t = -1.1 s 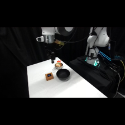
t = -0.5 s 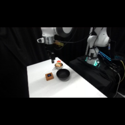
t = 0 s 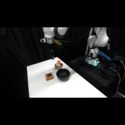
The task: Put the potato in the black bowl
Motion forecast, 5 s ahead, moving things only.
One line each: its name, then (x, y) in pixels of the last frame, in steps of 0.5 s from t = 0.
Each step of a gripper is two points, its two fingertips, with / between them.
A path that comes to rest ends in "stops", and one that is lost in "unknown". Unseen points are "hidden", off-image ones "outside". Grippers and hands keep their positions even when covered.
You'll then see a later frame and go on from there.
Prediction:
potato plush toy with red hat: (58, 64) (58, 64) (58, 64) (58, 64) (58, 65) (59, 65) (59, 65) (59, 66) (58, 65) (57, 61) (59, 60)
black robot gripper: (53, 59)/(51, 56) (57, 59)/(54, 56) (59, 60)/(57, 57) (59, 62)/(57, 59) (59, 64)/(58, 61) (61, 65)/(59, 62) (61, 65)/(60, 63) (61, 64)/(60, 63) (60, 63)/(59, 62) (59, 59)/(59, 58) (62, 57)/(61, 56)

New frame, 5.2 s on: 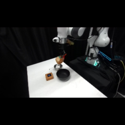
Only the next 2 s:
potato plush toy with red hat: (60, 59) (62, 66) (63, 72) (64, 73) (65, 74)
black robot gripper: (63, 57)/(62, 55) (64, 64)/(63, 62) (65, 69)/(64, 67) (64, 66)/(61, 63) (62, 63)/(58, 59)

